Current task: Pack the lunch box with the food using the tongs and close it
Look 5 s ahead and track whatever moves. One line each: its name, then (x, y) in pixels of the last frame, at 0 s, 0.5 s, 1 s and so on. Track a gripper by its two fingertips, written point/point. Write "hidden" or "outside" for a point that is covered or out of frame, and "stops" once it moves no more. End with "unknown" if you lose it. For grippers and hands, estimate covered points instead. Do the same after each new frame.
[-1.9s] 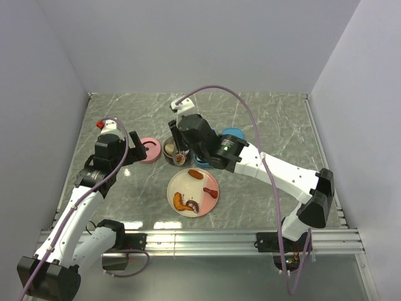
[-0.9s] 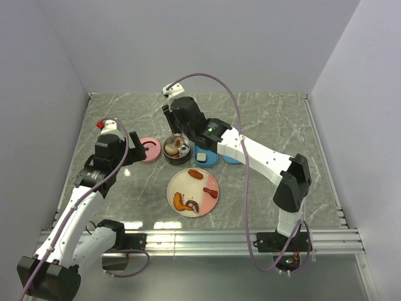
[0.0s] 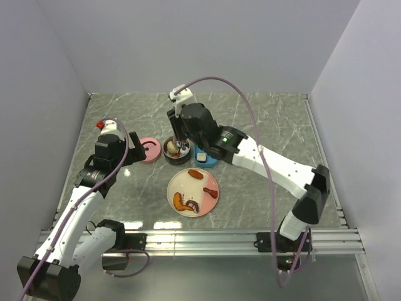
metal tongs: (179, 132) (177, 159) (178, 184) (178, 187) (179, 188) (179, 187) (178, 184) (180, 180) (179, 178) (175, 179) (174, 181)
robot's right gripper: (172, 124)/(178, 120) (173, 164)/(179, 160) (173, 175)/(181, 170) (174, 175)/(181, 171) (173, 178)/(181, 174) (171, 178)/(177, 175) (172, 175)/(178, 172) (177, 164)/(181, 162) (175, 164)/(179, 162) (168, 167)/(175, 163) (165, 172)/(172, 167)

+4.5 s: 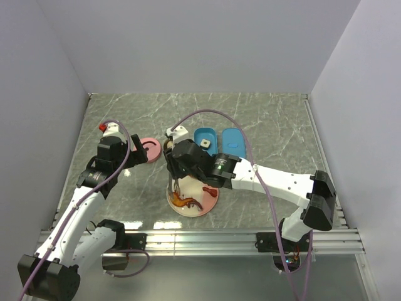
metal tongs: (174, 179) (174, 182) (174, 184) (175, 182) (187, 159) (197, 130) (199, 130) (200, 130) (203, 130) (210, 125) (213, 134)
curved orange chicken wing: (180, 201) (181, 201) (181, 200) (183, 197) (192, 173) (200, 146) stops
robot's right gripper: (168, 167)/(174, 163) (165, 172)/(172, 167) (166, 177)/(173, 172) (169, 175)/(174, 172) (182, 148)/(188, 146) (195, 119)/(201, 118) (200, 120)/(205, 119) (199, 119)/(205, 118) (202, 119)/(210, 118) (210, 109)/(218, 109) (210, 124)/(218, 124)

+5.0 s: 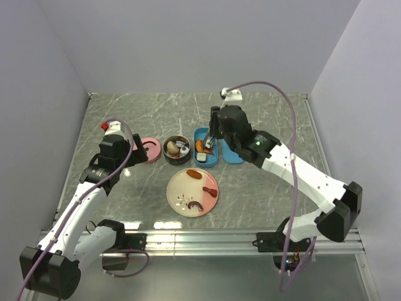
metal tongs: (213, 132) (211, 167) (213, 172) (214, 175) (214, 179) (213, 176) (213, 161) (211, 146) (209, 141) (207, 139) (205, 144)
red drumstick: (211, 192) (211, 192) (211, 192) (211, 192) (211, 193) (212, 188) (213, 175) (212, 160) (212, 157) stops
robot's right gripper: (211, 122)/(219, 122) (207, 155)/(214, 152) (209, 161)/(216, 158) (212, 163)/(219, 161) (210, 169)/(217, 166) (208, 170)/(212, 168) (207, 156)/(211, 155) (210, 131)/(215, 130) (209, 126)/(214, 125) stops

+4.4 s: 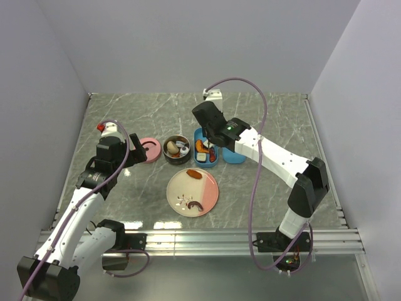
metal tongs: (208, 138) (205, 143) (202, 148) (200, 158) (201, 189) (199, 193) (196, 195) stops
robot's right gripper: (209, 127)/(214, 126) (210, 127)/(216, 127) (209, 124)/(216, 124) (198, 146)/(204, 143) (195, 179)/(201, 175) (194, 183)/(200, 179) (190, 187)/(196, 183) stops

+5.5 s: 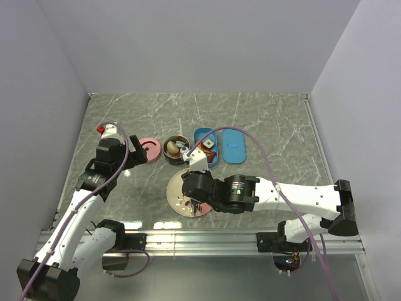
metal tongs: (195, 198) (195, 198) (194, 197) (202, 170) (198, 154) (185, 160) (174, 165) (173, 170) stops
dark brown curved shrimp: (192, 204) (192, 204) (187, 208) (181, 196) (177, 188) stops
robot's right gripper: (189, 188)/(196, 184) (189, 188)/(196, 184) (190, 185)/(194, 182) (193, 158)/(197, 157) (196, 145)/(200, 144) (175, 152)/(179, 149) (168, 157)/(174, 153) (165, 161)/(171, 156) (163, 164)/(168, 158) stops

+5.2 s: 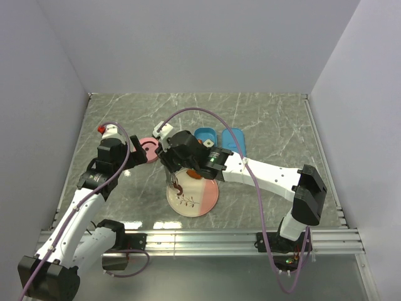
metal tongs: (170, 172) (174, 171) (177, 171) (195, 144) (202, 129) (201, 125) (203, 125) (199, 142) (191, 161) stops
dark brown curved shrimp: (177, 188) (178, 187) (183, 185) (198, 159) (205, 143) (204, 139) (202, 140) hidden hidden hidden hidden
robot's right gripper: (162, 161)/(167, 156) (165, 163)/(171, 157) (170, 160)/(174, 157) (192, 131)/(196, 129) (197, 118)/(202, 117) (195, 111)/(202, 108) (197, 112)/(204, 110) (187, 135)/(193, 131) (186, 150)/(193, 146) (186, 154)/(193, 149) (186, 152)/(190, 149)

